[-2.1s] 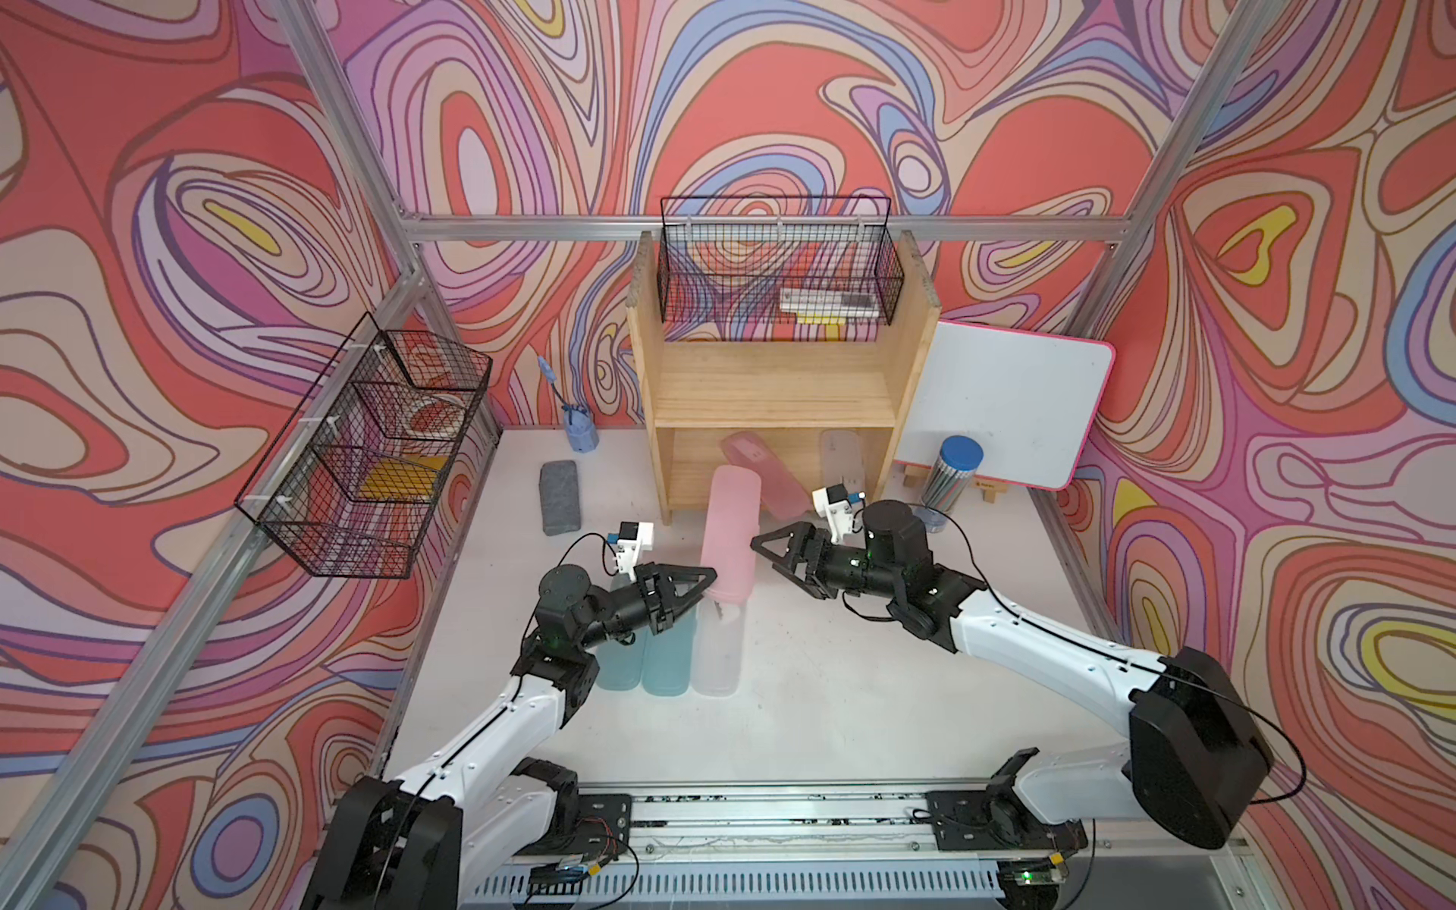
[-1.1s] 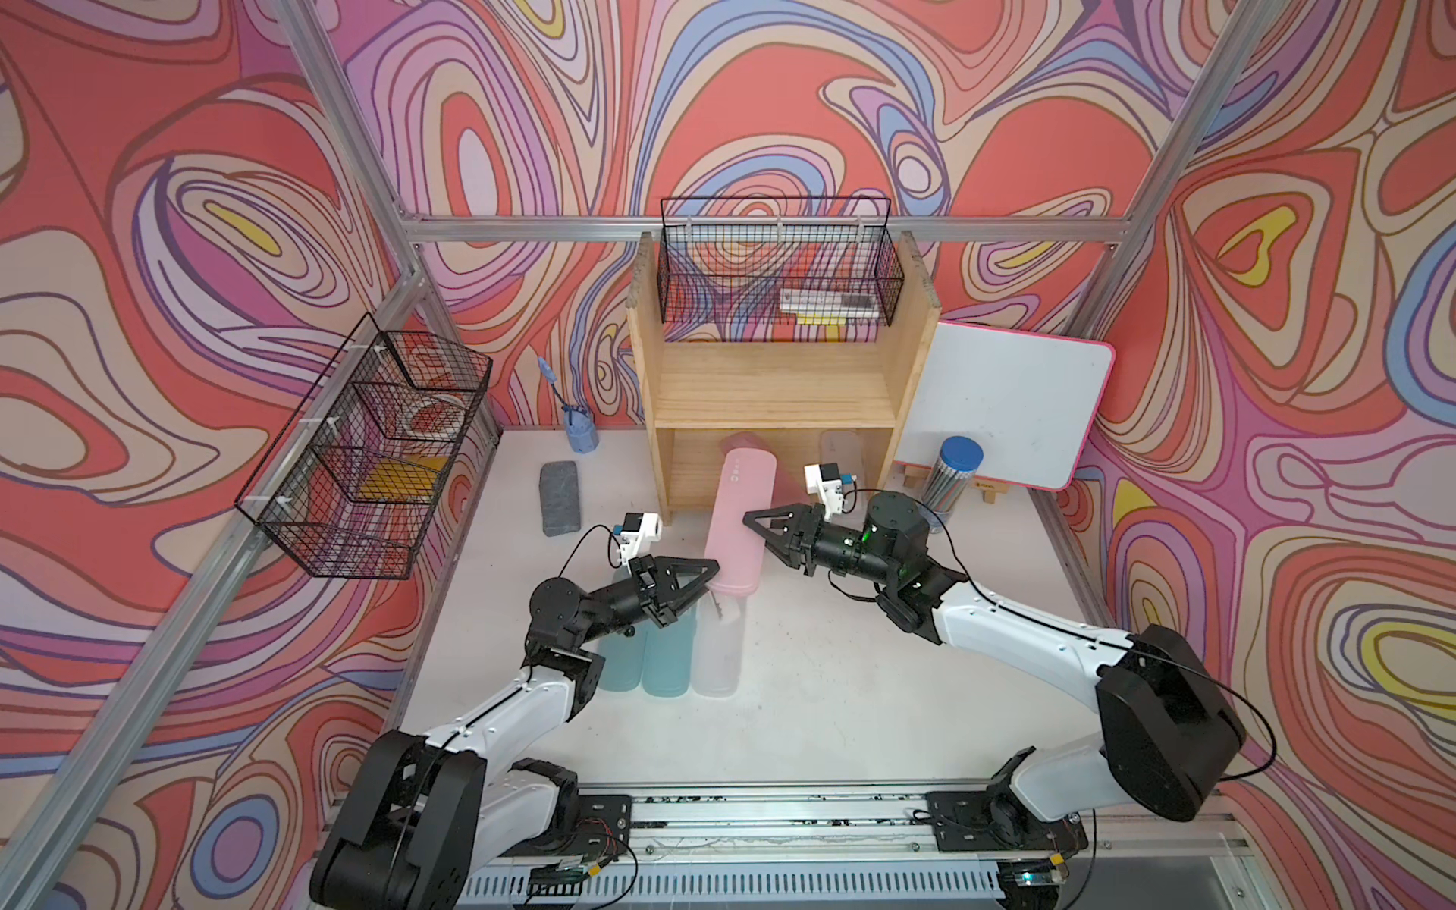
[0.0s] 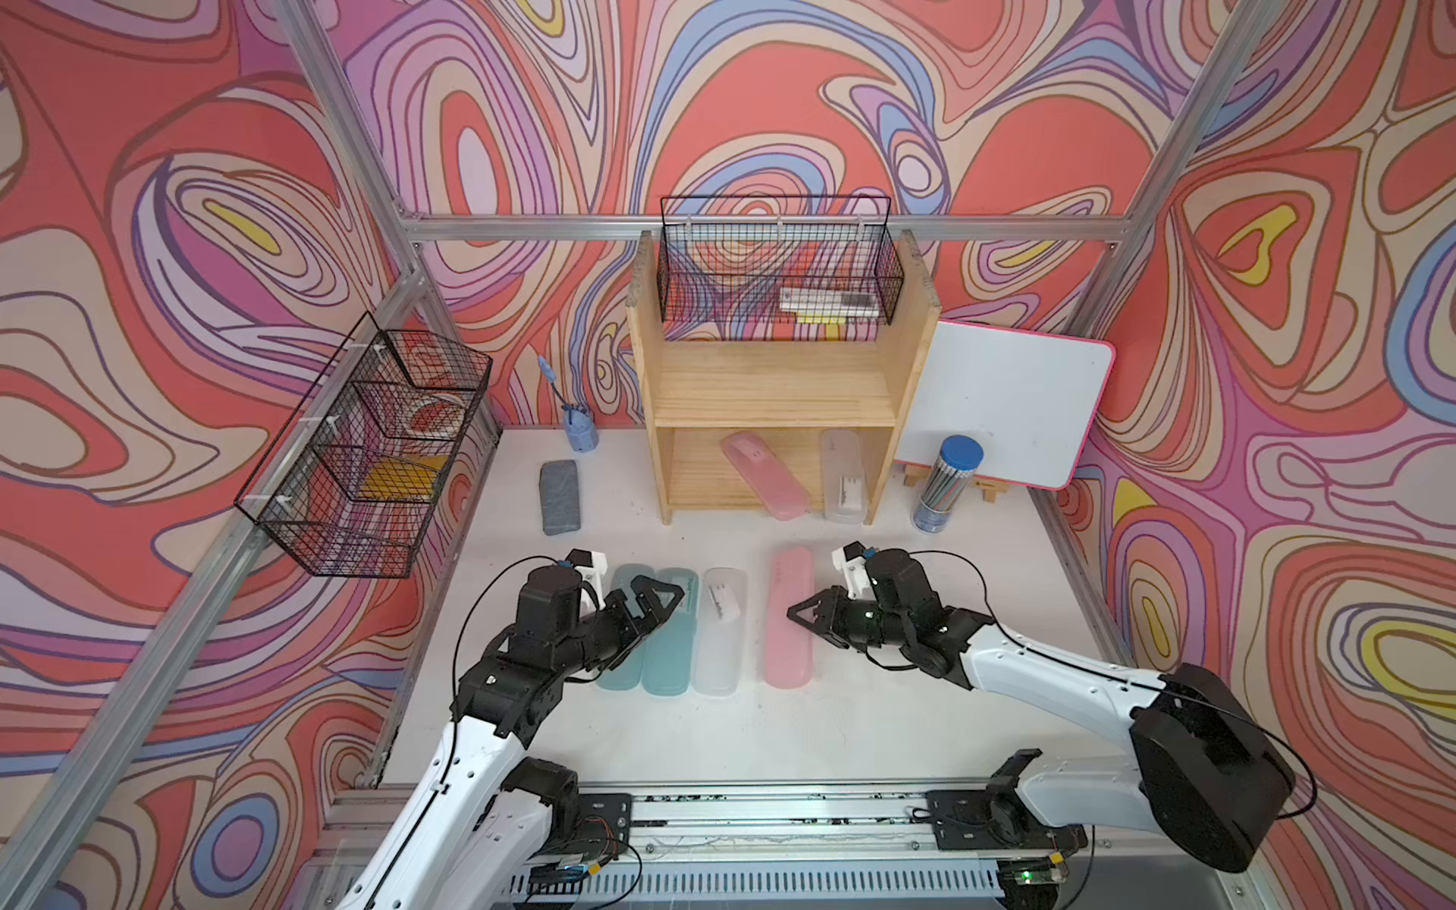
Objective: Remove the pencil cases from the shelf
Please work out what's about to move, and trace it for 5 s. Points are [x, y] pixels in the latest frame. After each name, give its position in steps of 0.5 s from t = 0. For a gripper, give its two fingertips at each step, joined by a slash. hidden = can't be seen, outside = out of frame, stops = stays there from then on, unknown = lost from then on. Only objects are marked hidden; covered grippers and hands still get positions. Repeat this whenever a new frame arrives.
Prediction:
pink pencil case: [787, 617] [778, 623] [767, 632] stops
robot's left gripper: [647, 626]/[681, 593] [637, 637]/[674, 602] [635, 639]/[672, 603] [632, 644]/[669, 607] [631, 644]/[668, 607] [650, 621]/[686, 584] [710, 579]/[745, 543] [755, 544]/[780, 513] [773, 524]/[793, 497] [779, 522]/[795, 500] [783, 518]/[793, 504]
robot's right gripper: [790, 614]/[798, 619] [779, 622]/[788, 627] [766, 629]/[774, 634] [752, 623]/[762, 629] [751, 613]/[776, 627] [776, 602]/[819, 618] [818, 582]/[866, 597] [841, 570]/[891, 579] [845, 575]/[896, 581] [854, 580]/[907, 584] [857, 578]/[911, 582]

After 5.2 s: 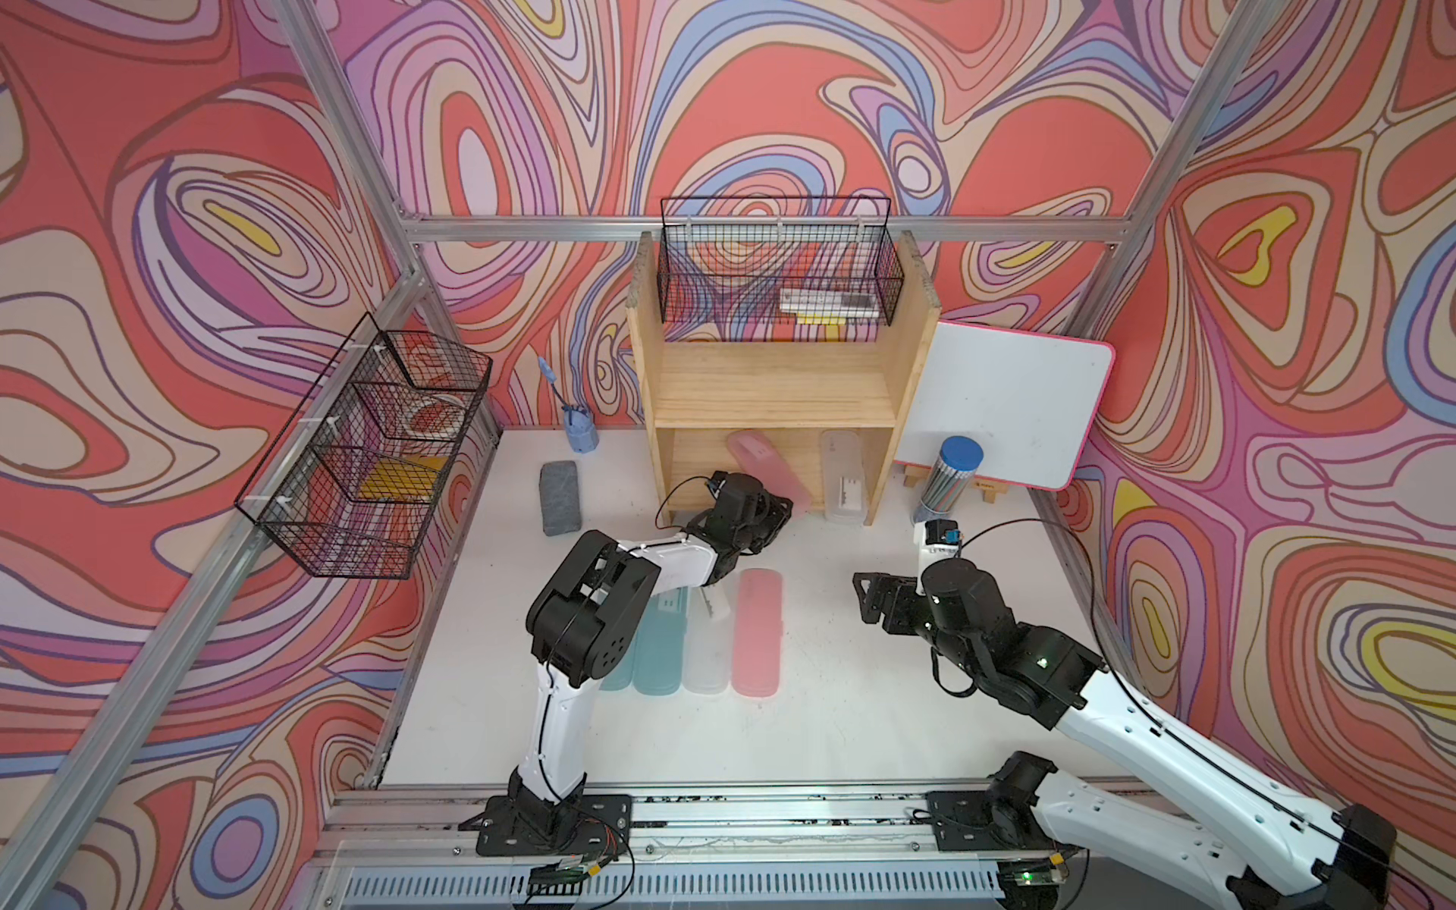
pink pencil case: [769, 471] [768, 473] [750, 488] [746, 499] [755, 514] [764, 526] [768, 527] [778, 545] [797, 587] [814, 630] [809, 630]
robot's left gripper: [786, 513]/[793, 502] [785, 509]/[790, 502] [767, 521]/[771, 515] [745, 540]/[748, 535] [744, 575]/[746, 570] [746, 589]/[747, 586] [748, 585]/[749, 582] [741, 600]/[750, 579] [675, 622]/[709, 591] [639, 639]/[681, 605] [633, 640]/[674, 605]
robot's right gripper: [857, 578]/[911, 582] [857, 577]/[910, 583] [834, 579]/[884, 588] [802, 540]/[833, 561] [780, 527]/[796, 553] [778, 516]/[786, 538] [776, 509]/[778, 523] [778, 523]/[779, 531] [810, 589]/[817, 595] [815, 616]/[823, 621] [809, 615]/[817, 621]

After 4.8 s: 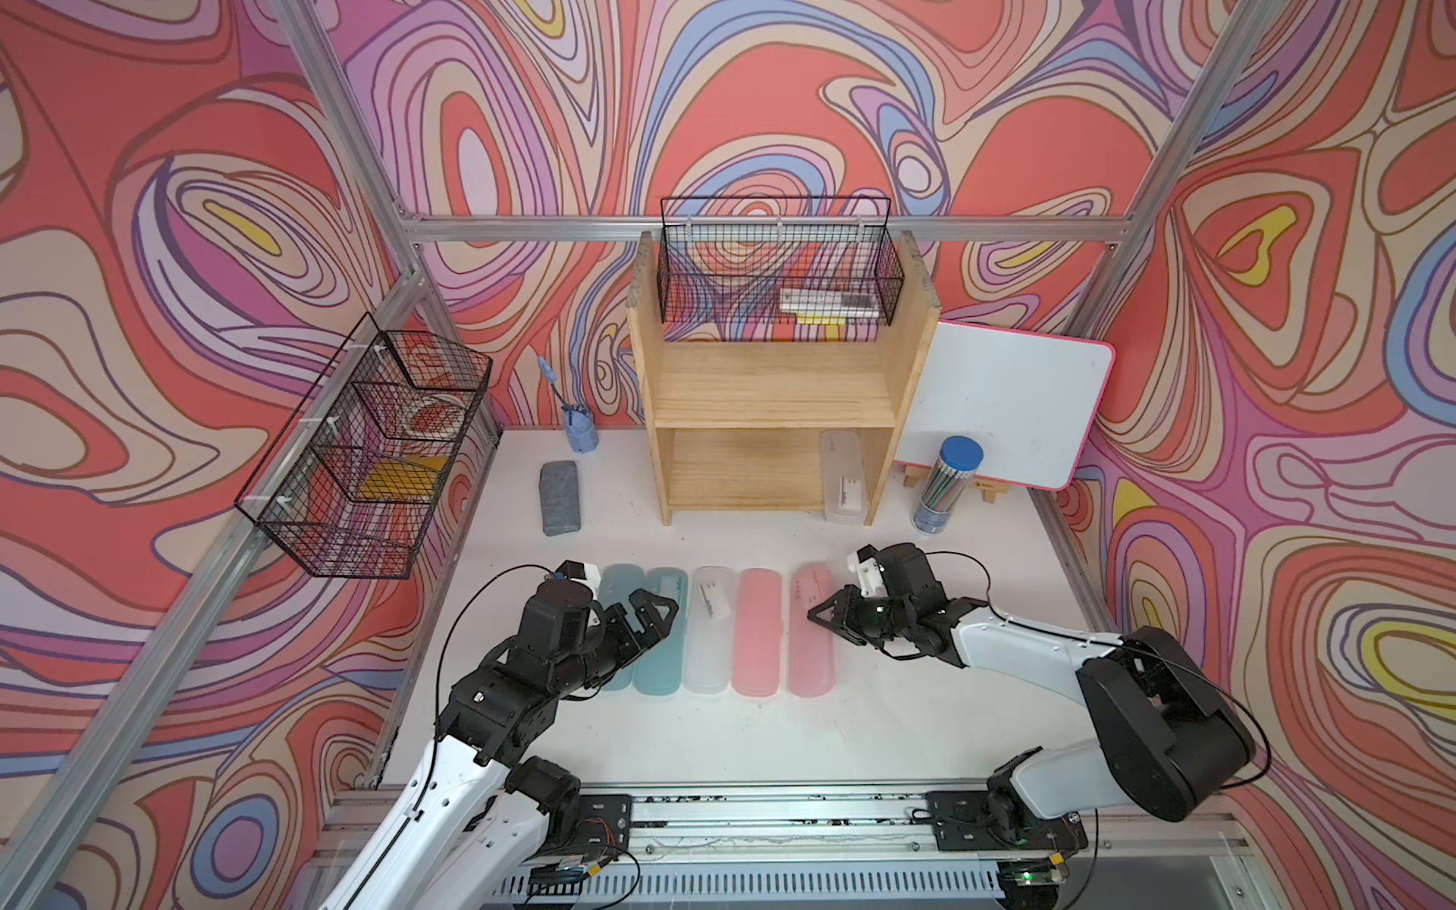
robot's right gripper: [811, 615]/[819, 621] [807, 616]/[815, 621] [803, 615]/[825, 628] [824, 581]/[870, 602] [832, 528]/[886, 537] [824, 524]/[877, 530] [820, 514]/[872, 517] [812, 500]/[860, 503] stops

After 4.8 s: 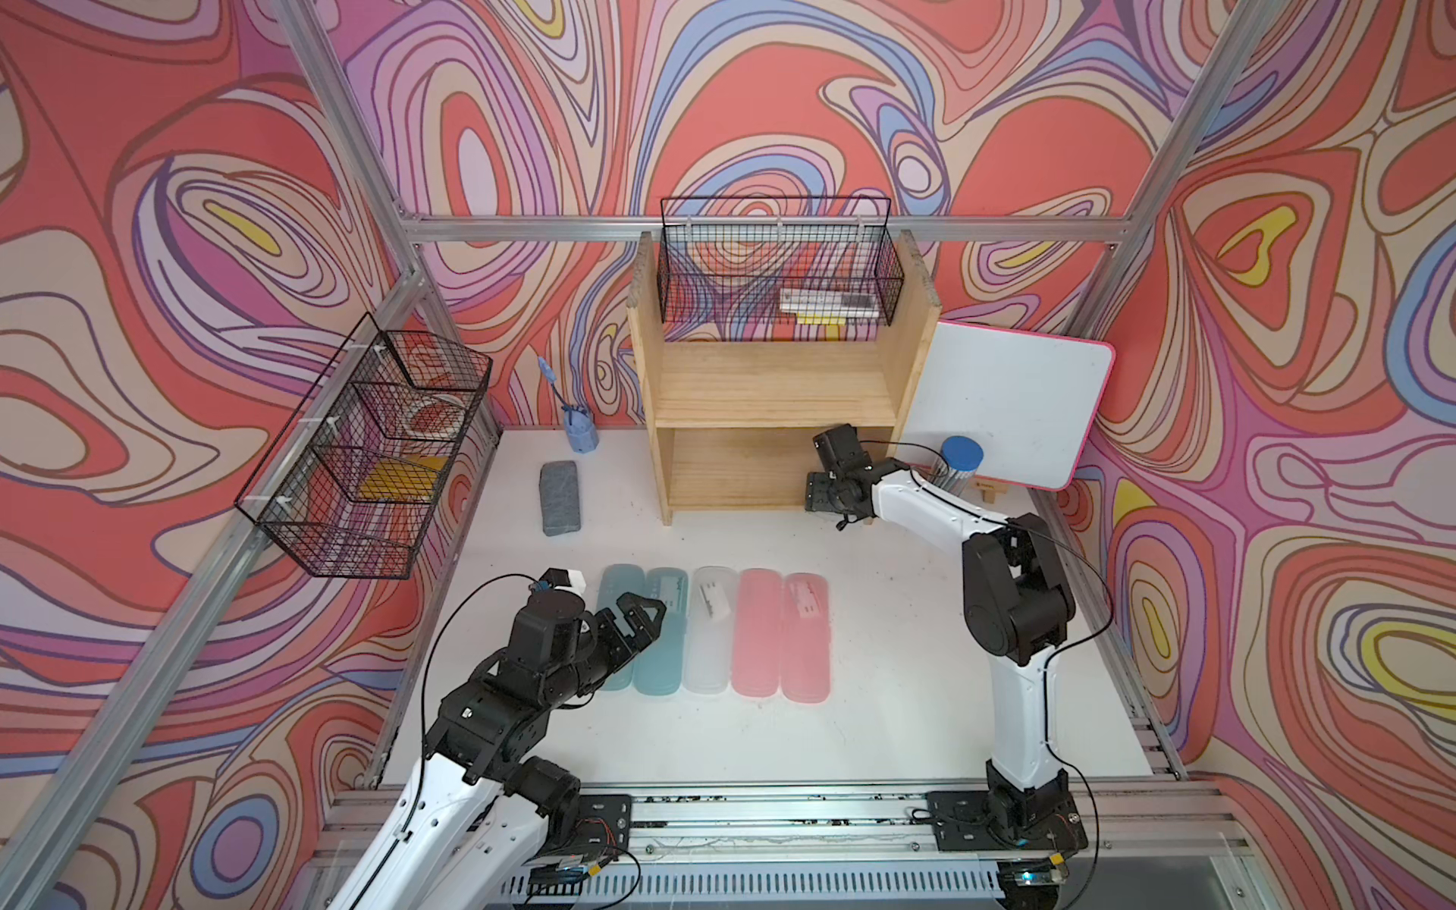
clear pencil case: [844, 473] [828, 503] [850, 547] [866, 600] [860, 630] stops
robot's left gripper: [622, 643]/[663, 606] [622, 647]/[663, 610] [624, 643]/[664, 607] [624, 643]/[664, 607] [619, 647]/[660, 611] [616, 653]/[657, 617] [611, 646]/[655, 612] [581, 562]/[646, 557] [546, 542]/[613, 540] [557, 570]/[614, 567] [566, 556]/[619, 556]
robot's right gripper: [813, 495]/[854, 499] [803, 532]/[845, 533] [830, 573]/[875, 575] [849, 630]/[895, 633] [844, 657]/[889, 660] [836, 663]/[882, 667] [838, 649]/[897, 656] [859, 577]/[925, 575] [881, 547]/[948, 545] [912, 538]/[974, 541] [919, 524]/[978, 531]

